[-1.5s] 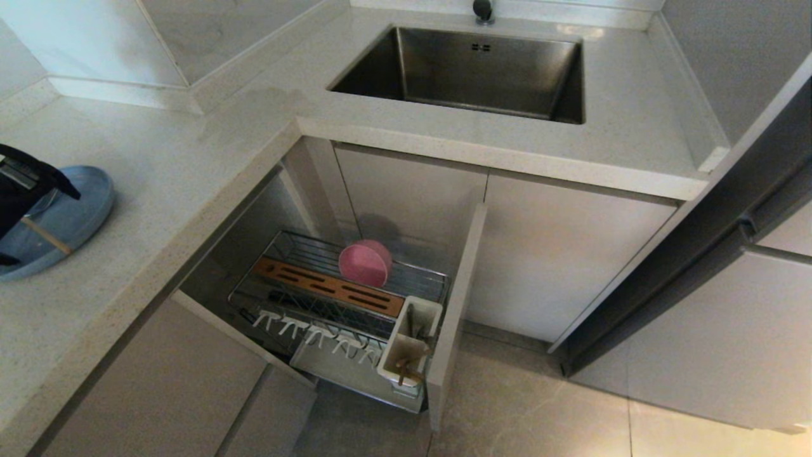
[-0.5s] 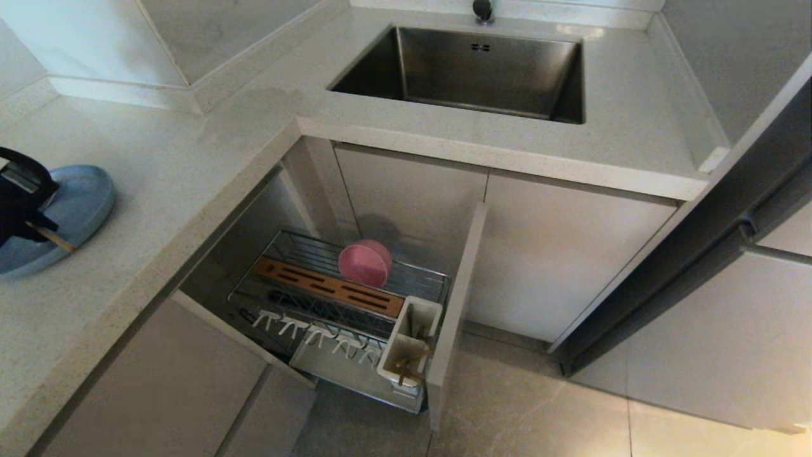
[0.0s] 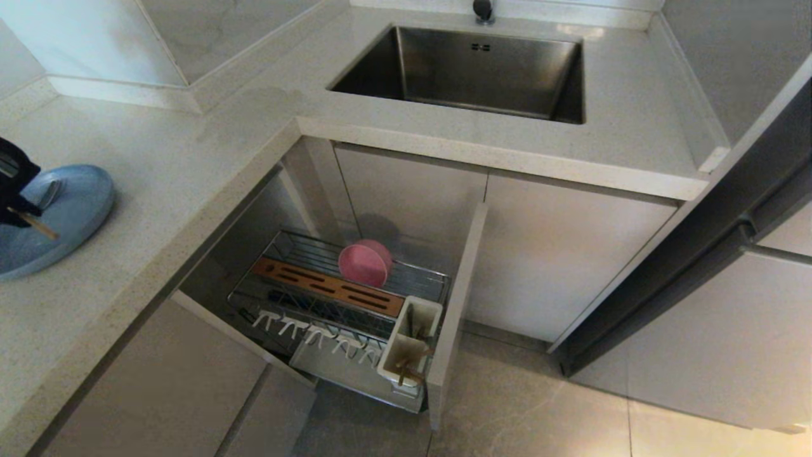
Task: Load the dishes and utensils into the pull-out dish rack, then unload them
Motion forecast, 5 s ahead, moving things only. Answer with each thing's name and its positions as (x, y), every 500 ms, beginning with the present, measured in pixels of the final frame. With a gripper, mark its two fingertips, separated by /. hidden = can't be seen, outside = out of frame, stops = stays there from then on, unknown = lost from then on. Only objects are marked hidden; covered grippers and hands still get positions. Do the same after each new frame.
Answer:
wooden chopstick: (15, 209) (22, 216) (34, 237) (86, 338) (156, 390) (239, 404) (302, 393) (328, 398) (349, 392) (367, 387) (377, 381)
robot's left gripper: (24, 217)/(27, 214) (26, 193)/(29, 189) (60, 240)/(64, 237) (71, 395)/(76, 392) (168, 421)/(173, 418) (274, 415)/(279, 413) (319, 405)/(323, 403) (339, 413)/(343, 411) (363, 410)/(366, 409) (375, 397)/(378, 396) (383, 389)/(385, 387)

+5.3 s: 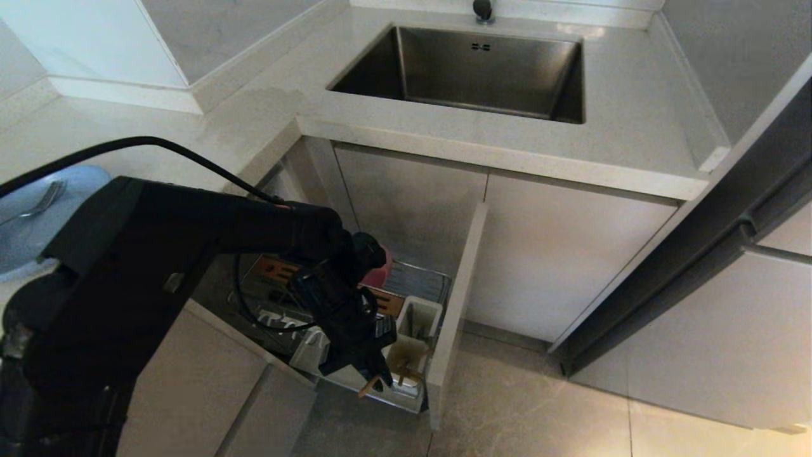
robot's left gripper: (386, 385)/(388, 383) (391, 380)/(393, 379) (395, 380)/(398, 378) (395, 382)/(398, 381) (386, 386)/(408, 375) (371, 386)/(416, 364) (351, 374)/(408, 347) (336, 351)/(369, 336) (304, 319)/(306, 318) (173, 249)/(175, 248) outside

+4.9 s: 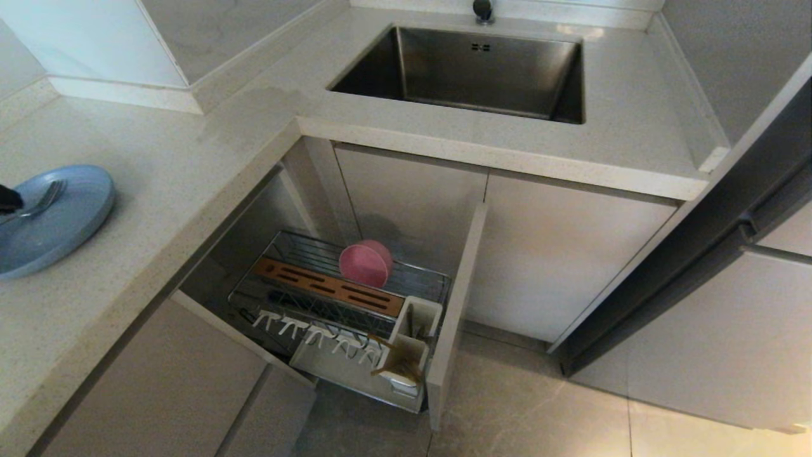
robot's left gripper: (8, 201)/(11, 200) outside outside outside outside outside outside outside/(2, 225) outside/(34, 229) outside/(37, 237) outside/(41, 242)

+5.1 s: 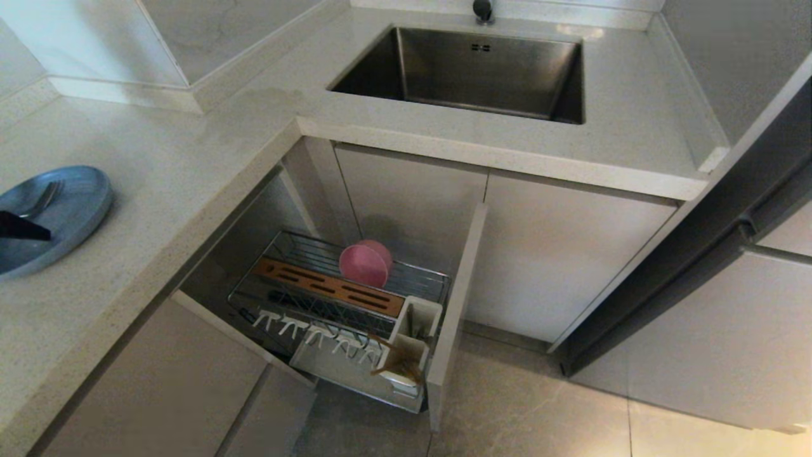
metal fork: (18, 216) (17, 217) (16, 221) (8, 193) (15, 168) (45, 229) (87, 290) (154, 332) (234, 337) (297, 341) (329, 343)
robot's left gripper: outside/(41, 242) outside/(23, 244) (2, 245)/(5, 244) outside outside (18, 256)/(21, 256) (66, 329)/(68, 330) (177, 337)/(179, 337) (257, 341)/(259, 341) (307, 347)/(309, 348) (344, 348)/(346, 349)

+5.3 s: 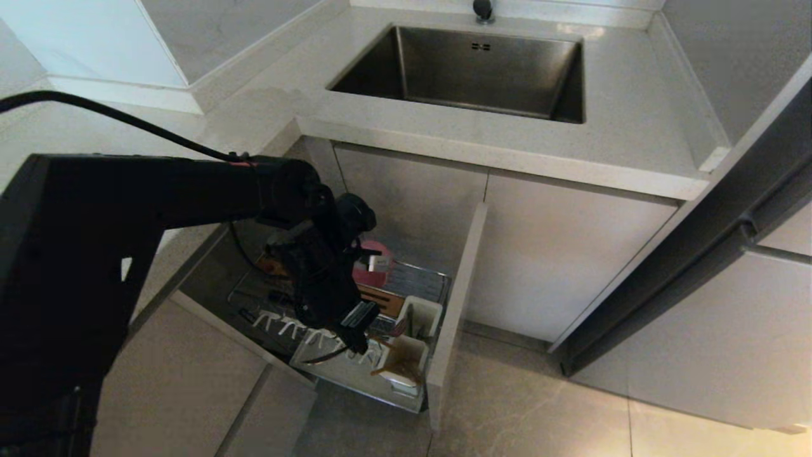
metal fork: (348, 345) (359, 346) (370, 347) (386, 347) (386, 347) (387, 346) (389, 345) (396, 335) (404, 324) (410, 315) (412, 312)
robot's left gripper: (360, 350)/(361, 350) (368, 351)/(370, 352) (381, 349)/(383, 350) (393, 349)/(395, 350) (392, 350)/(394, 351) (393, 350)/(395, 351) (394, 348)/(396, 348) (408, 330)/(410, 330) (412, 322)/(414, 322) (412, 318)/(414, 318) (411, 312)/(413, 312)

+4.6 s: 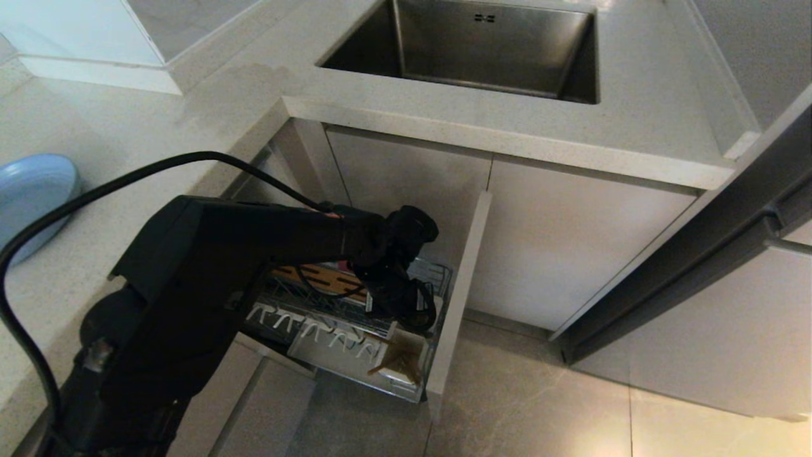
robot's left gripper: (412, 316)/(414, 316) (411, 312)/(414, 312) (398, 309)/(426, 307) (383, 298)/(429, 295) (375, 281)/(428, 276) (356, 254)/(407, 248) (350, 219)/(352, 219) (240, 141)/(242, 141) (19, 36)/(21, 35) outside (17, 96)/(19, 95)

